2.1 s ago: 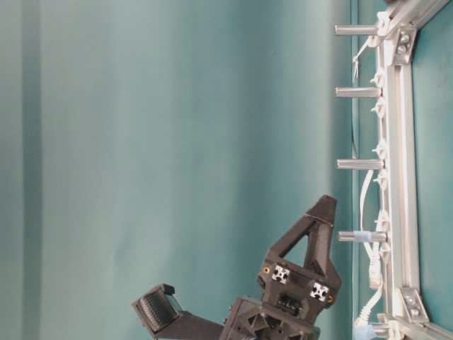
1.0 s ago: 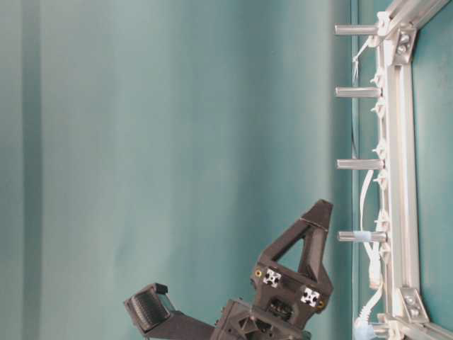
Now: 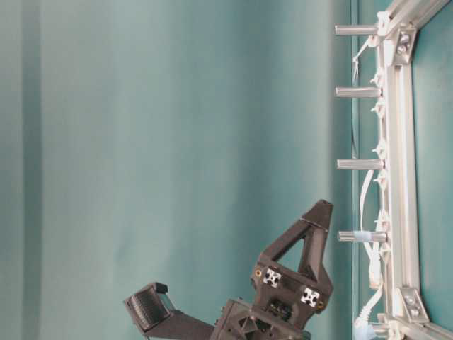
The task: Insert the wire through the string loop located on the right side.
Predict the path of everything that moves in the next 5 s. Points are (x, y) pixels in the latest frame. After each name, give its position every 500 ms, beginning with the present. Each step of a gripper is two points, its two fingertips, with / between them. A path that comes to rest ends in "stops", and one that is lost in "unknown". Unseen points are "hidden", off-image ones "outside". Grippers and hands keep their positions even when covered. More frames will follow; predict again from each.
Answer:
left gripper: (328, 201)/(326, 201) (328, 201)/(326, 201) (327, 201)/(325, 201) (326, 200)/(324, 200) (326, 200)/(323, 200) (326, 199)/(323, 199) (326, 199)/(323, 199) (327, 198)/(324, 198) (338, 201)/(332, 201) (403, 221)/(382, 219) outside

